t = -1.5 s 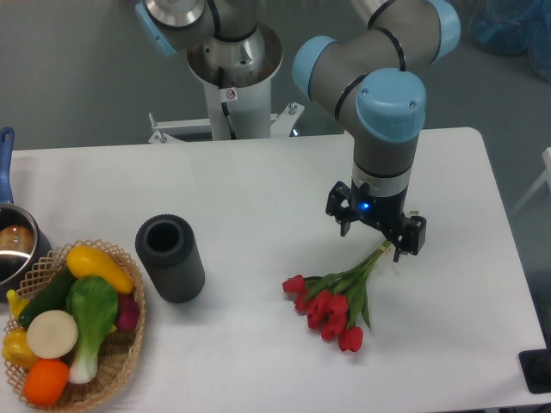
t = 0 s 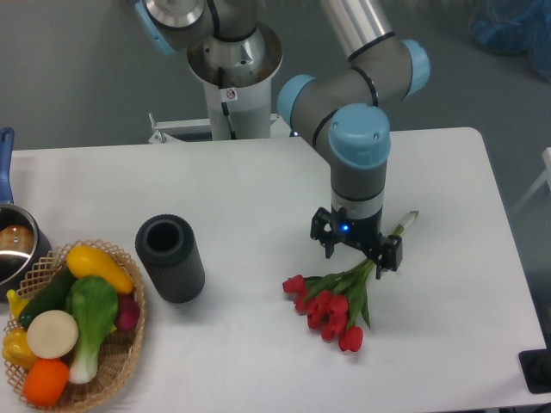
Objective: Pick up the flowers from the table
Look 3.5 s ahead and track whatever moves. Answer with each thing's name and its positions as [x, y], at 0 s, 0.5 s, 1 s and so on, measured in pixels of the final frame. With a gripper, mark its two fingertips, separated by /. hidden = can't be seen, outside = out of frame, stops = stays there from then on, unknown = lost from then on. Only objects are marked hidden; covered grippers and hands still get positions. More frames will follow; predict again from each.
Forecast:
bunch of red tulips: [344, 293] [344, 293] [344, 293] [344, 292] [343, 291] [351, 287] [361, 282] [371, 277]
robot gripper: [328, 257]/[378, 279] [324, 266]/[373, 287] [321, 275]/[368, 295] [320, 283]/[362, 301] [332, 288]/[350, 296] [345, 282]/[358, 288] [358, 274]/[371, 280] [370, 265]/[384, 271]

